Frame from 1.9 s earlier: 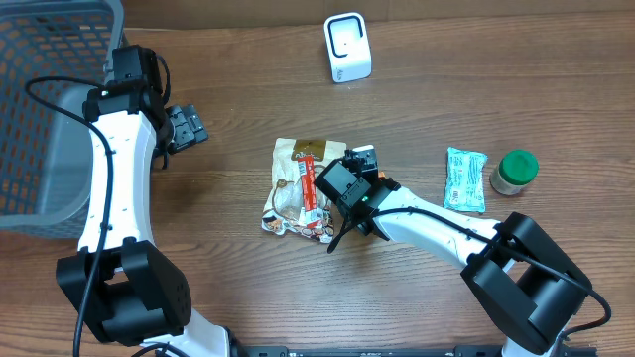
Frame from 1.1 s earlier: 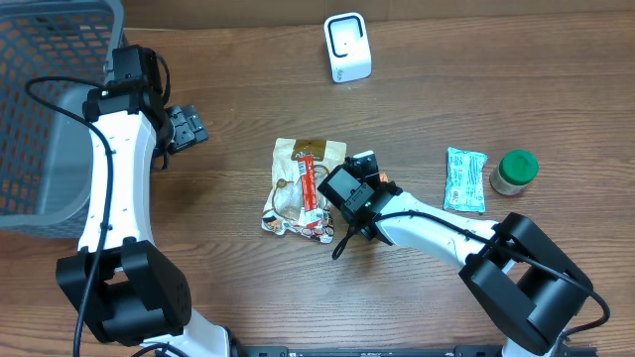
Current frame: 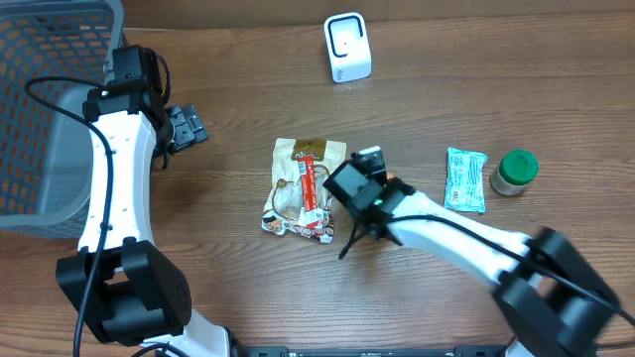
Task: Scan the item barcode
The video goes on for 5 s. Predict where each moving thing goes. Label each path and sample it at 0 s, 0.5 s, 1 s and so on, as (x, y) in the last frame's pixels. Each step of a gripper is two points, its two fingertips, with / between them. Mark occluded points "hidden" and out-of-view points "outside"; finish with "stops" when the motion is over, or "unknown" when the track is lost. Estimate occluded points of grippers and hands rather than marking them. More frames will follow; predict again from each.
small orange packet: (382, 183) (394, 167) (375, 121) (356, 75) (340, 35) (336, 24) (341, 27) (343, 32) (347, 15) (367, 10) (404, 70)
robot's right gripper: (380, 197)/(380, 197) (399, 169)/(399, 169) (392, 155)/(392, 155) (373, 64)/(373, 64) (346, 31)/(346, 31) (339, 27)/(339, 27) (348, 32)/(348, 32) (345, 34)/(345, 34) (356, 17)/(356, 17) outside (411, 75)/(411, 75)

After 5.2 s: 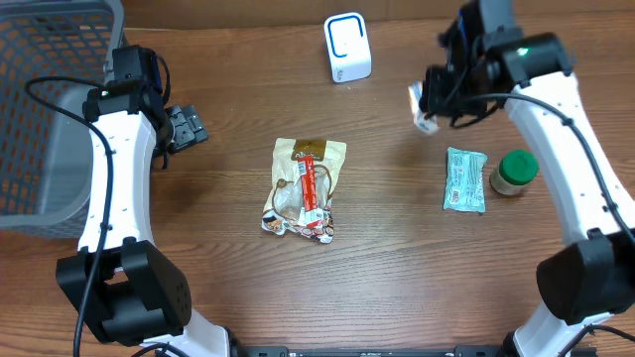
small orange packet: (422, 107) (432, 141) (442, 175) (443, 178) hidden (443, 178) stops
red stick sachet: (309, 190) (309, 190) (309, 190) (309, 190) (309, 190) (309, 190) (314, 188) (328, 182) hidden hidden (359, 181)
robot's right gripper: (425, 110)/(425, 110) (430, 171)/(430, 171) (437, 179)/(455, 180) (375, 149)/(393, 147) (308, 208)/(326, 202) (303, 211)/(321, 204) (315, 217)/(316, 217) (335, 204)/(335, 204) (351, 204)/(351, 204) (355, 209)/(355, 209) (355, 209)/(355, 209)

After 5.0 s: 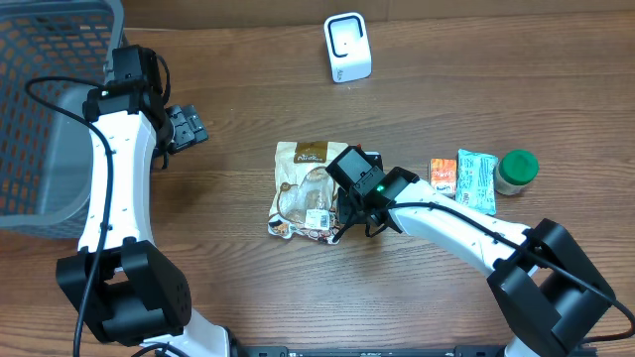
red stick sachet: (359, 181) (359, 181) hidden hidden (363, 166) (353, 56) (357, 9) (351, 23) (369, 34) stops
robot's right gripper: (355, 209)/(355, 209) (357, 211)/(357, 211) (356, 210)/(356, 210) (371, 202)/(371, 202) (373, 193)/(373, 193) (390, 100)/(390, 100) (388, 49)/(388, 49) (381, 47)/(381, 47) (398, 54)/(398, 54) (398, 59)/(398, 59) (397, 64)/(397, 64)

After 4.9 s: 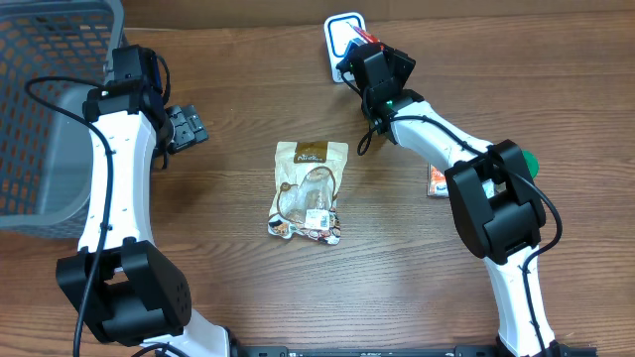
red stick sachet: (369, 37) hidden hidden (456, 176) stops
beige snack pouch with clear window: (308, 192) (308, 192) (308, 192) (308, 192) (308, 192) (308, 192) (311, 194) (334, 207) (348, 216) stops
robot's left gripper: (149, 158)/(195, 137) (149, 158)/(195, 137) (149, 158)/(195, 137) (149, 158)/(195, 137) (149, 158)/(195, 137) (149, 158)/(195, 137) (149, 158)/(195, 137) (149, 158)/(195, 137) (149, 158)/(195, 137) (149, 158)/(195, 137) (184, 141)/(225, 117)
robot's right gripper: (397, 63)/(397, 63) (392, 90)/(392, 90) (446, 142)/(446, 142) (458, 187)/(458, 187) (443, 191)/(481, 189) (330, 142)/(364, 135) (315, 177)/(351, 167) (360, 216)/(400, 207) (362, 209)/(406, 200) (366, 194)/(408, 188) (366, 204)/(406, 197)

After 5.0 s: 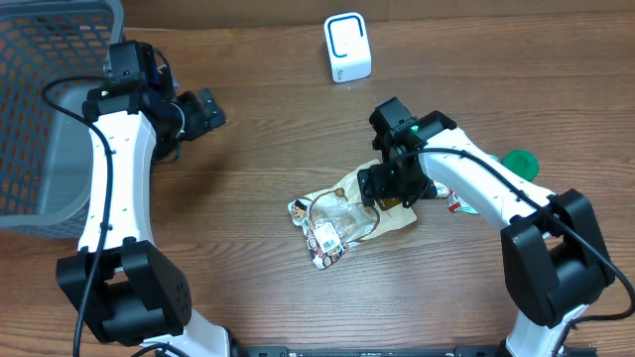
beige snack pouch with clear window: (348, 216) (348, 216) (348, 216) (347, 214) (344, 214) (338, 216) (332, 218) (335, 218) (332, 224) (325, 228) (317, 232)
robot's left gripper: (184, 141)/(225, 117) (280, 178)/(288, 176) (308, 213)/(319, 211) (297, 219)/(315, 217) (300, 217)/(312, 216) (288, 220)/(316, 218) (270, 209)/(313, 207) (279, 220)/(307, 216) (284, 224)/(307, 221) (284, 222)/(308, 219) (281, 222)/(314, 217)
robot's right gripper: (366, 204)/(406, 197) (363, 204)/(404, 197) (361, 205)/(401, 199) (362, 213)/(401, 207) (352, 217)/(389, 214) (350, 212)/(382, 212) (355, 204)/(393, 201) (356, 199)/(396, 195) (351, 214)/(390, 213) (329, 232)/(360, 232) (328, 234)/(343, 234)

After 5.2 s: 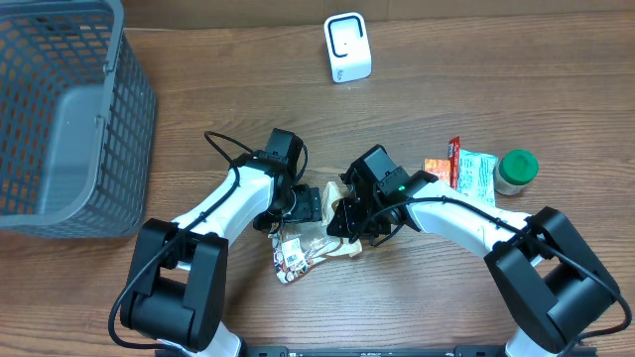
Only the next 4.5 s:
beige snack pouch with clear window: (315, 233) (313, 224) (318, 205) (316, 147) (311, 54) (332, 8) (337, 7) (337, 17) (332, 26) (325, 30)
robot's left gripper: (280, 222)/(317, 216) (264, 176)/(305, 167) (187, 147)/(234, 134) (181, 148)/(227, 135) stops
robot's right gripper: (330, 234)/(339, 234) (331, 226)/(340, 224) (342, 205)/(351, 201) (343, 169)/(350, 161) (343, 66)/(352, 54) (364, 8)/outside (351, 21)/(357, 12) (353, 30)/(358, 22) (349, 48)/(354, 40) (341, 50)/(347, 43)

